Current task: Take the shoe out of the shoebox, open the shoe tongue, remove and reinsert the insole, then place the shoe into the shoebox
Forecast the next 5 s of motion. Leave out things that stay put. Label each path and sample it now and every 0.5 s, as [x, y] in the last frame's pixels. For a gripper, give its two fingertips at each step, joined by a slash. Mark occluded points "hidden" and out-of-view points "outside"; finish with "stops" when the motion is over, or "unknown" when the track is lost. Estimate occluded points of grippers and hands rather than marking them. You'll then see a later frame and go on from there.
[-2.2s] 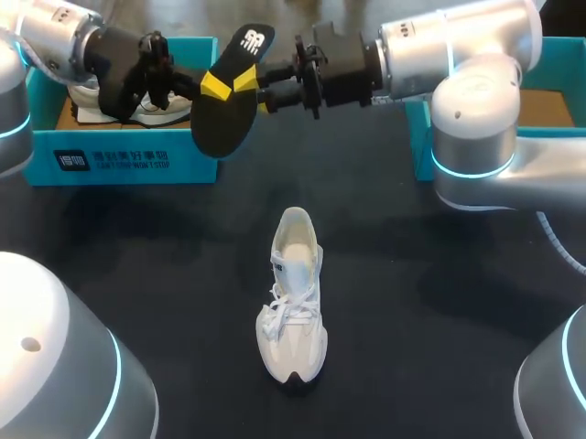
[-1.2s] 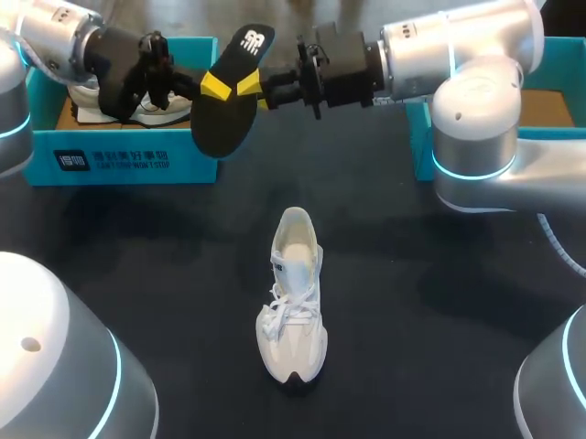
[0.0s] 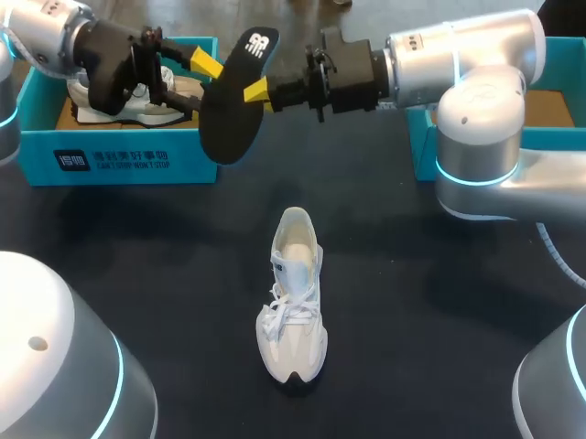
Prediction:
black insole: [235, 98] [252, 115] [264, 138] [273, 147] [283, 152] [294, 156] [301, 156] [301, 155] [299, 156] stops
robot's left gripper: [220, 74]/[219, 110] [200, 82]/[193, 119] [153, 118]/[134, 152] [122, 140]/[97, 170] [117, 143]/[89, 171] [117, 142]/[88, 169] [109, 145]/[81, 175] stops
robot's right gripper: [243, 96]/[244, 97] [259, 111]/[259, 112] [272, 138]/[272, 139] [285, 156]/[285, 157] [295, 158]/[295, 158] [301, 160]/[301, 161] [310, 159]/[310, 159] [308, 162]/[308, 163] [308, 163]/[308, 163] [302, 164]/[303, 164] [299, 166]/[300, 166]

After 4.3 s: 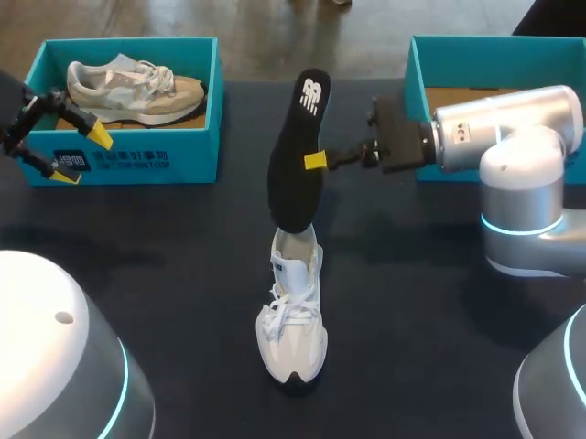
black insole: [298, 155] [297, 155] [295, 155] [294, 158] [293, 164] [292, 169] [292, 174] [293, 179] [294, 186] [295, 191] [296, 194]
robot's right gripper: [306, 163]/[306, 163] [298, 164]/[298, 164] [301, 170]/[302, 170] [302, 169]/[302, 169] [300, 179]/[300, 178] [298, 182]/[298, 182] [299, 189]/[299, 188] [300, 192]/[300, 192] [301, 199]/[301, 199] [302, 204]/[303, 204] [303, 207]/[303, 207]

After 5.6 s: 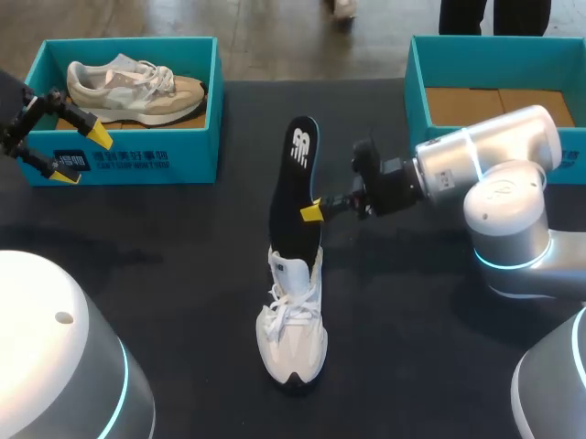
black insole: [296, 200] [296, 203] [296, 209] [294, 215] [294, 220] [292, 223] [293, 225] [295, 231] stops
robot's right gripper: [303, 215]/[303, 215] [303, 218]/[303, 218] [304, 225]/[304, 225] [302, 230]/[302, 230] [302, 236]/[302, 235] [300, 239]/[300, 238] [301, 240]/[301, 240] [302, 247]/[302, 247] [297, 247]/[297, 247] [303, 252]/[303, 251] [298, 249]/[298, 248]

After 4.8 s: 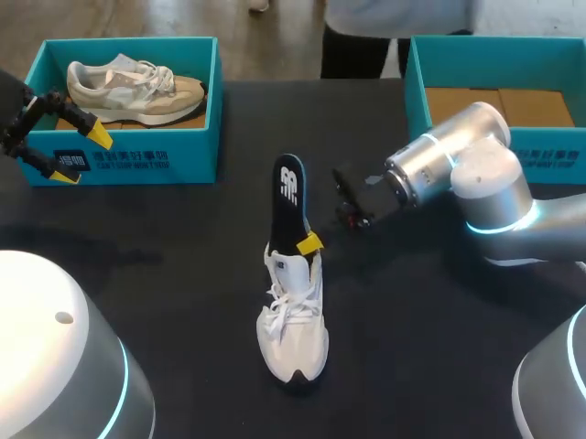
robot's right gripper: [300, 251]/[300, 251] [300, 248]/[299, 248] [300, 245]/[298, 242] [302, 239]/[301, 236] [300, 233]/[301, 229] [300, 225]/[302, 222] [297, 221]/[300, 218] [295, 219]/[297, 216] [294, 220]/[294, 219] [292, 221]/[292, 220] [297, 227]/[297, 227]

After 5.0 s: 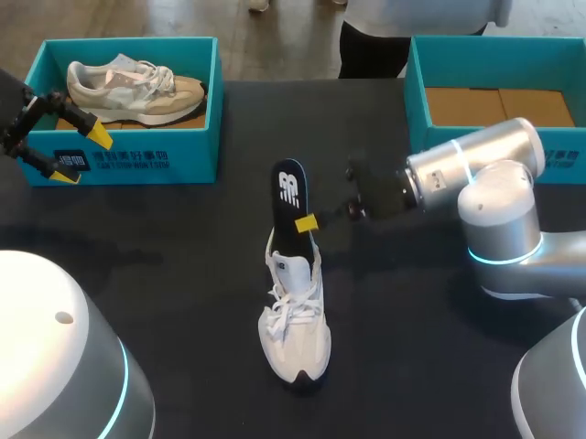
black insole: [293, 239] [293, 246] [292, 255] [291, 259] [292, 259] [292, 259] [292, 259] [290, 261] [293, 269] [295, 276] [296, 281]
robot's right gripper: [297, 226]/[297, 226] [297, 234]/[298, 234] [295, 244]/[295, 244] [293, 250]/[293, 250] [292, 244]/[294, 240] [290, 232]/[292, 228] [290, 224]/[291, 221] [288, 221]/[288, 221] [295, 231]/[295, 231] [298, 241]/[298, 241] [299, 246]/[299, 246]

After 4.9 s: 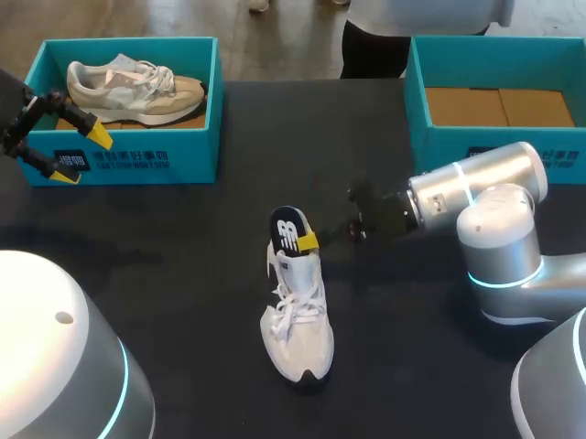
black insole: [296, 281] [296, 281] [296, 281] [295, 281] [296, 286] [297, 291] [298, 294] [303, 292] stops
robot's right gripper: [298, 245]/[298, 245] [298, 248]/[299, 248] [293, 240]/[296, 234] [288, 227]/[290, 222] [289, 225]/[290, 225] [293, 234]/[294, 234] [294, 240]/[294, 240] [290, 236]/[296, 230] [289, 234]/[296, 226] [289, 227]/[295, 217] [290, 219]/[299, 210]

